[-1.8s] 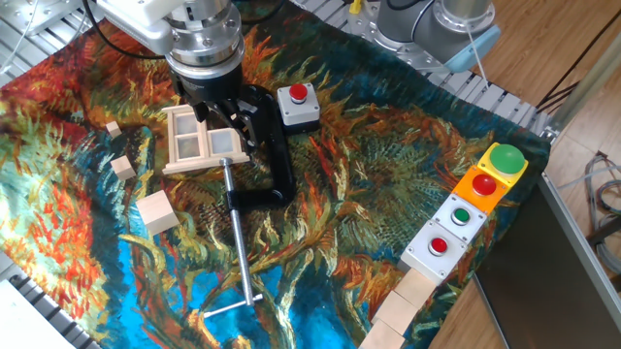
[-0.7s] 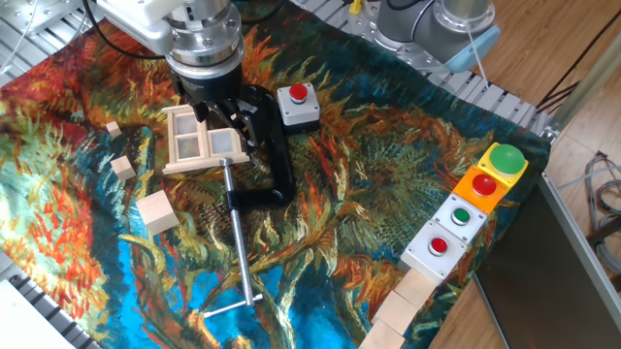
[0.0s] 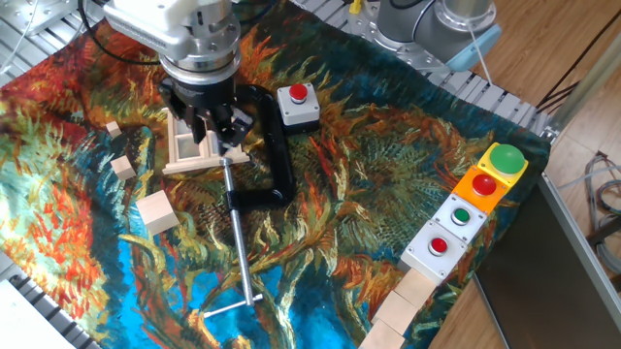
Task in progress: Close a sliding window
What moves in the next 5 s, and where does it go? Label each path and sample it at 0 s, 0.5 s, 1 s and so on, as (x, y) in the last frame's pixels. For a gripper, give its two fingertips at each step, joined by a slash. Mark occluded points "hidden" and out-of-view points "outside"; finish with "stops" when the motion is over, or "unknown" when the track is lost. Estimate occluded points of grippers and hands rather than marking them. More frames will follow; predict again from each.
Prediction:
gripper: (214, 144)/(213, 144) (207, 146)/(206, 146) (204, 144)/(203, 144) (209, 145)/(209, 144) (210, 148)/(209, 148) (219, 154)/(218, 154) (220, 150)/(219, 150) (209, 149)/(208, 149) (205, 153)/(204, 153) (210, 153)/(209, 153) (211, 150)/(210, 150)

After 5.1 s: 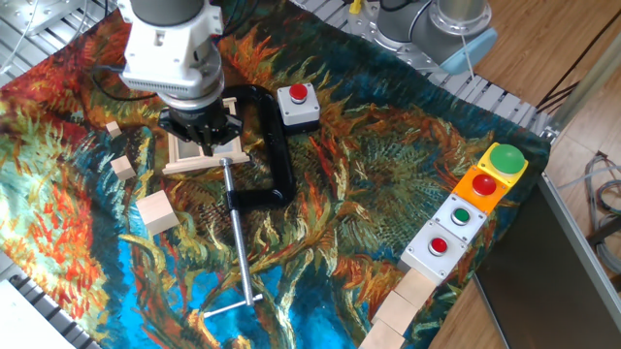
gripper: (211, 150)/(210, 150) (212, 154)/(211, 153) (208, 157)/(207, 157) (215, 147)/(214, 147) (217, 147)/(216, 147) (224, 147)/(223, 147) (224, 148)/(223, 148) (221, 143)/(220, 143) stops

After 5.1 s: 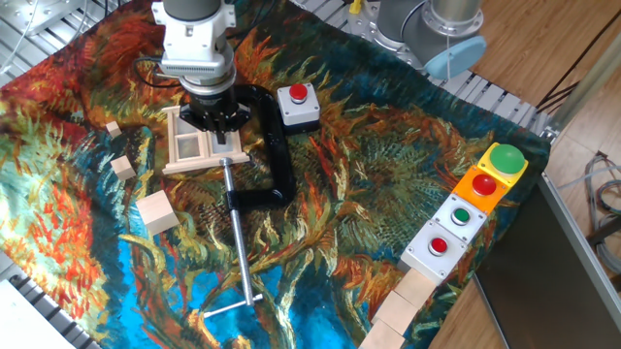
wooden sliding window sash: (222, 142) (222, 142) (221, 142) (221, 142) (221, 141) (221, 138) (220, 131) (219, 123) stops
gripper: (224, 142)/(224, 142) (224, 139)/(223, 139) (224, 137)/(223, 137) (224, 138)/(224, 138) (224, 138)/(223, 138) (223, 133)/(223, 133) (223, 126)/(222, 126) (222, 117)/(221, 117) (222, 113)/(221, 113) (223, 116)/(222, 116) (221, 119)/(220, 119)

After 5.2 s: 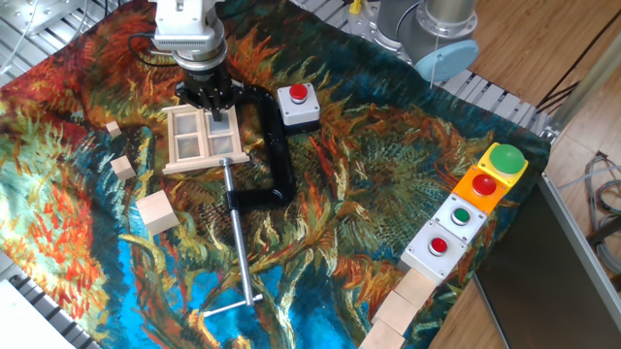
gripper: (220, 120)/(220, 120) (220, 121)/(220, 121) (220, 121)/(220, 121) (220, 119)/(219, 119) (219, 113)/(219, 113) (220, 112)/(219, 112) (213, 106)/(213, 106) (206, 114)/(205, 114) (220, 130)/(219, 130) (226, 146)/(226, 146) (214, 136)/(214, 136)

